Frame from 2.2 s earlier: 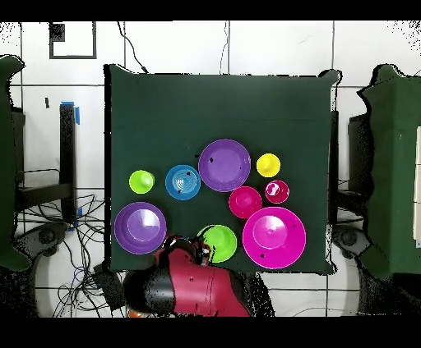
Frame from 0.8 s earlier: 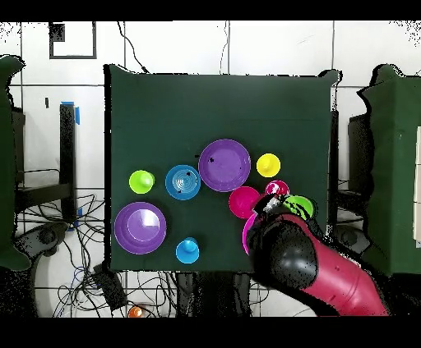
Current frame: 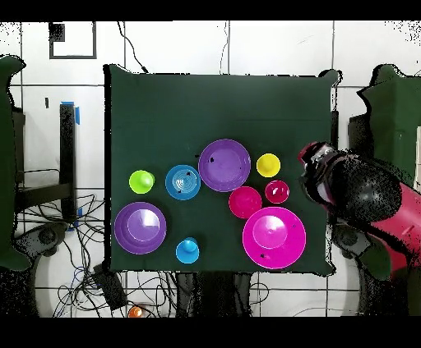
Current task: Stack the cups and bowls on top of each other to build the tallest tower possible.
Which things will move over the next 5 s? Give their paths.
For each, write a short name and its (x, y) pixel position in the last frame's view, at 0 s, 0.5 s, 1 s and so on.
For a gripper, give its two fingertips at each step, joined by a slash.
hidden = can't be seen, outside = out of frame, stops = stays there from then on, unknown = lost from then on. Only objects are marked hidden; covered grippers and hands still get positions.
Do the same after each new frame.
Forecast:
green bowl: hidden hidden hidden (285, 180) (284, 179) (289, 169) (294, 165) (294, 164) (290, 168) (289, 170) (287, 171)
gripper: (320, 156)/(320, 156) (303, 157)/(303, 157) (287, 164)/(287, 164) (277, 167)/(277, 167) (272, 168)/(272, 168) (273, 158)/(273, 158) (279, 155)/(279, 155) (279, 154)/(279, 154) (276, 160)/(276, 160) stops

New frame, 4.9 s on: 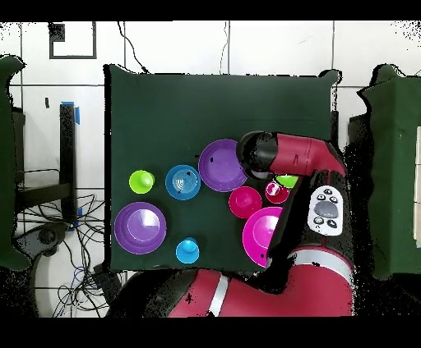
green bowl: (288, 171) (285, 171) (282, 169) (282, 169) (285, 169) (285, 169) (284, 169) (283, 169) (281, 168) (278, 167) (275, 167)
gripper: (275, 163)/(275, 163) (273, 162)/(273, 162) (268, 161)/(268, 161) (269, 160)/(269, 160) (264, 157)/(276, 163) (264, 157)/(276, 163) (268, 158)/(273, 160) (270, 159)/(270, 159) (268, 160)/(268, 160) (266, 159)/(266, 159) (264, 158)/(264, 158)

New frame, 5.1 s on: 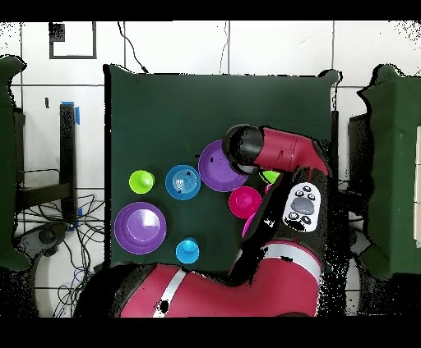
gripper: (264, 158)/(264, 158) (263, 157)/(263, 157) (262, 156)/(262, 156) (260, 156)/(260, 156) (256, 154)/(261, 157) (254, 152)/(266, 158) (256, 153)/(268, 159) (258, 153)/(270, 159) (266, 154)/(266, 154) (279, 157)/(279, 157) (279, 161)/(279, 161)

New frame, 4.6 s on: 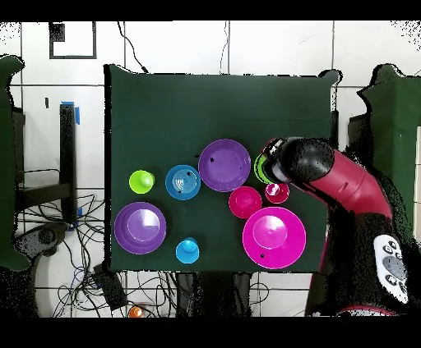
gripper: (281, 157)/(281, 157) (277, 161)/(277, 161) (262, 160)/(262, 160) (253, 168)/(253, 168) (255, 170)/(255, 170) (262, 169)/(262, 169) (274, 167)/(274, 167) (275, 168)/(275, 168) (268, 173)/(268, 173) (266, 179)/(266, 179) (269, 178)/(269, 178)

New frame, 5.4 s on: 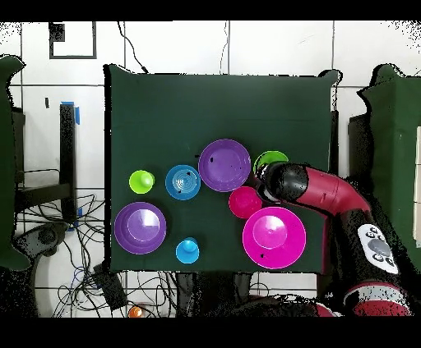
green bowl: (272, 168) (275, 172) (281, 160) (282, 153) (278, 146) (264, 145) (254, 151) hidden (261, 179) stops
yellow cup: hidden (268, 167) (270, 163) hidden hidden hidden hidden hidden hidden hidden (277, 167)
gripper: (273, 177)/(273, 177) (274, 174)/(274, 174) (278, 165)/(278, 165) (276, 160)/(276, 160) (272, 154)/(272, 154) (264, 149)/(264, 149) (261, 153)/(261, 153) (255, 170)/(255, 170) (266, 174)/(266, 174) (297, 164)/(297, 164) (320, 130)/(320, 130)

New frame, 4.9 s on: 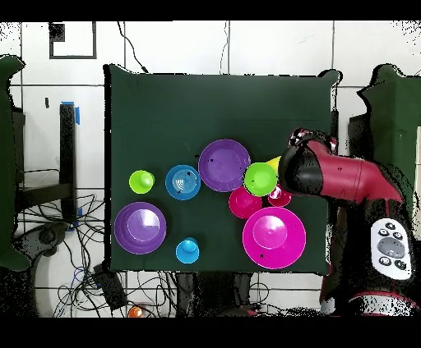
gripper: (319, 131)/(319, 131) (328, 132)/(328, 132) (316, 137)/(316, 137) (279, 126)/(279, 126) (242, 138)/(242, 138) (225, 155)/(225, 155) (256, 156)/(256, 156) (277, 153)/(277, 153) (285, 151)/(285, 151) (289, 152)/(289, 152) (290, 151)/(290, 151)

